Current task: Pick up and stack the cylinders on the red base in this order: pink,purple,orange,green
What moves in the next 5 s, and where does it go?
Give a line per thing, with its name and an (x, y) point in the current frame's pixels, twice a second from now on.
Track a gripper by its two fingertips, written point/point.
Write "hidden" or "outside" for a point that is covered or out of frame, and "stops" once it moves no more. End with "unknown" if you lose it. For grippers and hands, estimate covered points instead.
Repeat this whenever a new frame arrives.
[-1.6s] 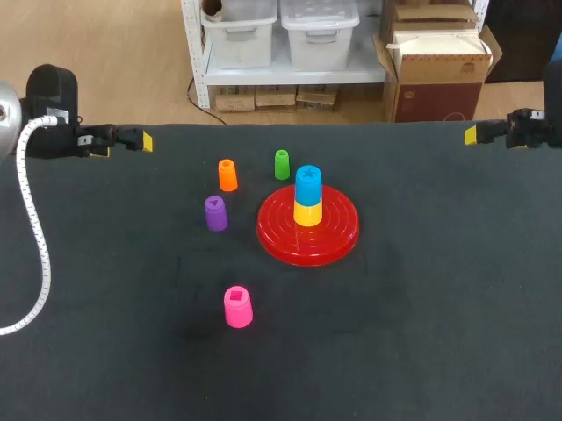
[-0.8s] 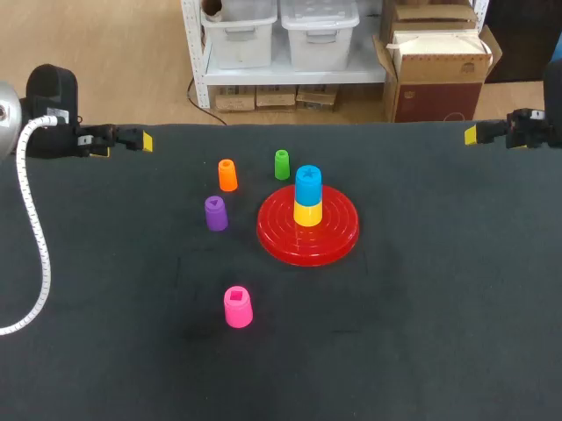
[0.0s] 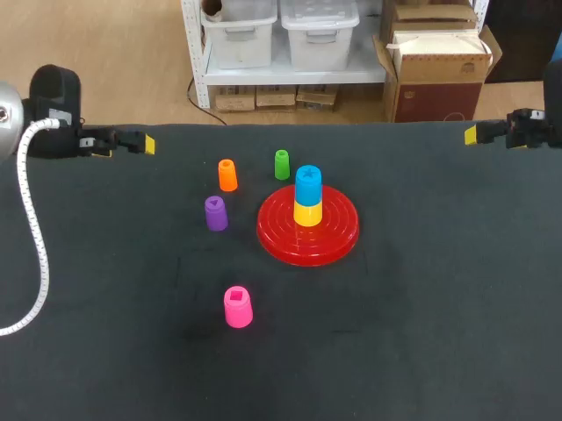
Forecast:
robot's left gripper: (106, 143)/(147, 140) (95, 135)/(126, 157) (81, 133)/(88, 163) (66, 131)/(70, 165) (70, 149)/(73, 188) stops
robot's right gripper: (472, 130)/(510, 133) (472, 130)/(510, 133) (472, 130)/(510, 133) (472, 130)/(510, 133) (472, 130)/(510, 133) (472, 130)/(510, 133) (429, 127)/(468, 120) (322, 176)/(352, 149) (302, 207)/(311, 168) (298, 210)/(285, 173) (260, 248)/(243, 213)

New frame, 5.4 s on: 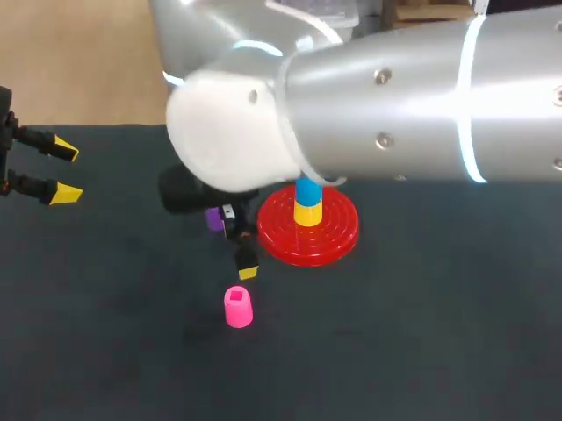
pink cylinder: (238, 307) (238, 307) (238, 307) (238, 307) (238, 307) (238, 307) (238, 307) (238, 308) (240, 305) (257, 272) (311, 220)
robot's right gripper: (247, 269)/(233, 230) (242, 284)/(226, 242) (242, 297)/(219, 256) (229, 312)/(210, 268) (249, 317)/(233, 272) (249, 315)/(232, 271) (248, 312)/(232, 267) (246, 318)/(232, 272) (242, 308)/(236, 287) (254, 266)/(250, 247) (312, 210)/(308, 192)

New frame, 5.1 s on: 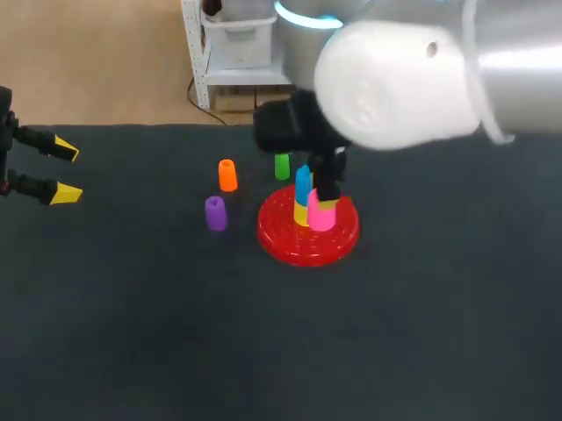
pink cylinder: (321, 210) (333, 172) (321, 160) (311, 160) (309, 164) (311, 166) (308, 165) (308, 165) (308, 165) hidden hidden
robot's right gripper: (324, 201)/(319, 184) (341, 155)/(332, 141) (327, 146)/(317, 133) (317, 145)/(307, 134) (313, 149)/(304, 138) (318, 152)/(309, 141) (315, 160)/(296, 138) (262, 171)/(240, 133) (206, 194)/(190, 158) (213, 207)/(202, 174) (214, 211)/(206, 177)

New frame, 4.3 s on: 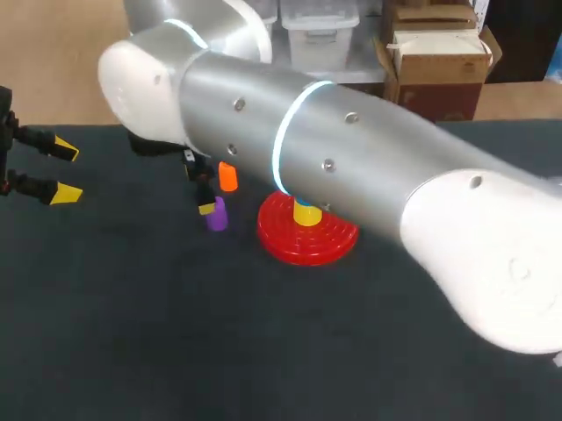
purple cylinder: (216, 213) (216, 213) (216, 213) (216, 207) (218, 176) (248, 158) (286, 144) (311, 134) (313, 135) (308, 142) (310, 147)
robot's right gripper: (204, 203)/(192, 169) (213, 211)/(204, 177) (219, 211)/(211, 177) (217, 205)/(214, 187) (212, 170)/(210, 158) (259, 117)/(259, 105) (302, 126)/(304, 116) (313, 118)/(316, 106) (316, 121)/(319, 108) (310, 129)/(312, 115) (313, 138)/(316, 124)

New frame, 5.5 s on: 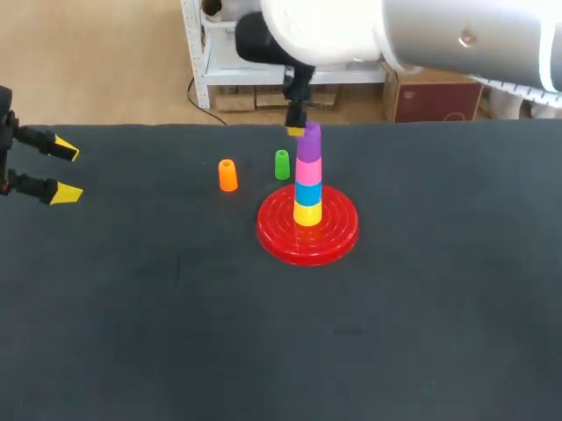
orange cylinder: (227, 175) (227, 175) (227, 175) (227, 175) (227, 175) (227, 175) (227, 175) (227, 175) (227, 175) (227, 175) (234, 158)
robot's right gripper: (297, 122)/(301, 88) (254, 142)/(253, 104) (229, 165)/(227, 128) (224, 173)/(222, 135) (224, 177)/(222, 139) (226, 165)/(226, 153) (229, 155)/(229, 155) (225, 158)/(224, 146) (226, 173)/(223, 136) (226, 176)/(223, 141) (225, 165)/(225, 153)

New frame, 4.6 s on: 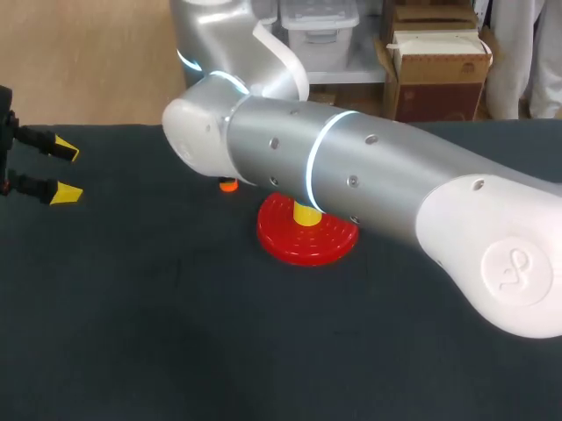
orange cylinder: (227, 175) (236, 154) (245, 132) (285, 112) (299, 109) (304, 110) (308, 113) stops
robot's right gripper: (226, 173)/(224, 143) (224, 161)/(223, 149) (238, 122)/(236, 111) (288, 86)/(290, 76) (308, 94)/(310, 84) (312, 91)/(314, 79) (309, 96)/(311, 84) (312, 104)/(314, 92) (305, 111)/(306, 94) (272, 116)/(282, 78) (267, 144)/(286, 114)

